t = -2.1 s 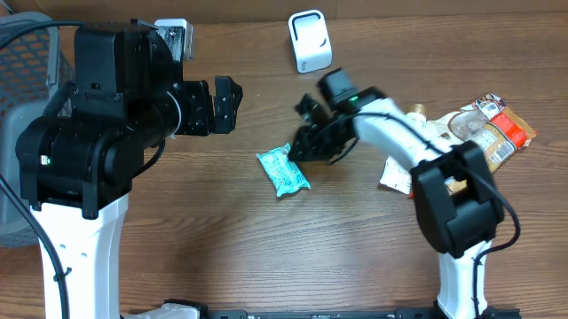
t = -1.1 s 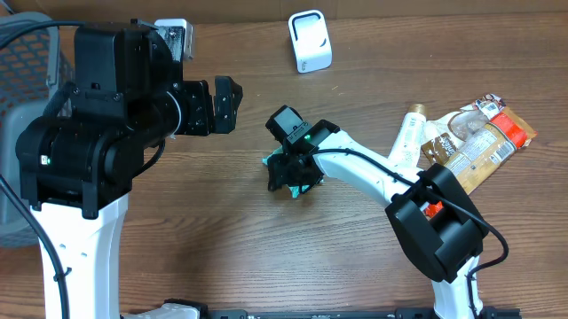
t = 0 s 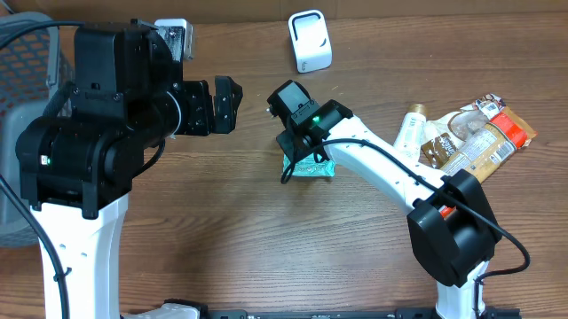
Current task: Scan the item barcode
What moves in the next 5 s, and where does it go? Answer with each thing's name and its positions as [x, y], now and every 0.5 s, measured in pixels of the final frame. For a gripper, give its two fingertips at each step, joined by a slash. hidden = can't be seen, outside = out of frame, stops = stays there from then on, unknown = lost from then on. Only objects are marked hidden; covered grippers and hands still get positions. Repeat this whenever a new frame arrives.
teal packet: [309, 161] [309, 160] [309, 167] [309, 173] [309, 173] [305, 173] [298, 172] [299, 162] [326, 137] [343, 92] [348, 30]
robot's right gripper: [300, 145]/[307, 140] [309, 150]/[309, 150] [303, 157]/[319, 155] [289, 152]/[324, 145] [322, 151]/[359, 148] [311, 177]/[338, 179] [314, 180]/[316, 180] [315, 166]/[315, 166] [348, 143]/[348, 143] [366, 122]/[366, 122] [350, 24]/[350, 24]

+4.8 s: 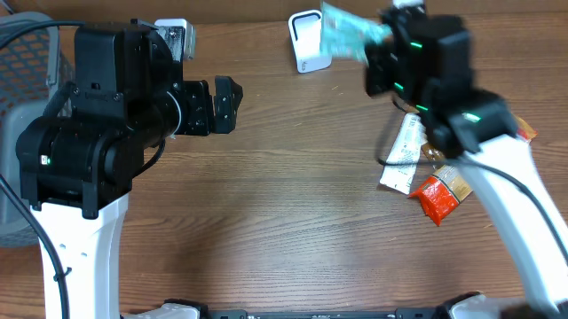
teal packet: [353, 35] [340, 23] [332, 20] [327, 30] [327, 32] [328, 31] [359, 32] [420, 63] [456, 119] [448, 133] [441, 145]
robot's right gripper: [370, 46]/[370, 46] [339, 11]/[339, 11] [341, 23]/[341, 23] [332, 28]/[332, 28] [332, 29]/[332, 29] [331, 22]/[331, 22] [348, 25]/[348, 25] [489, 100]/[489, 100] [460, 148]/[460, 148] [439, 162]/[452, 177] [405, 160]/[448, 168]

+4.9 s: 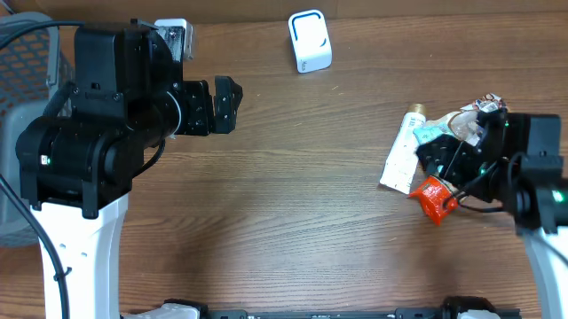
robot's left gripper: [176, 92]/[236, 91] [176, 92]/[236, 91] [176, 92]/[236, 91] [176, 92]/[236, 91] [176, 92]/[236, 91] [176, 92]/[236, 91] [176, 92]/[236, 91] [176, 92]/[236, 91] [151, 104]/[212, 106] [159, 151]/[213, 159] [175, 179]/[224, 193]
robot's right gripper: [420, 158]/[453, 173] [392, 171]/[438, 167] [404, 149]/[454, 145] [437, 159]/[492, 157] [425, 172]/[474, 171] [419, 180]/[466, 179] stops

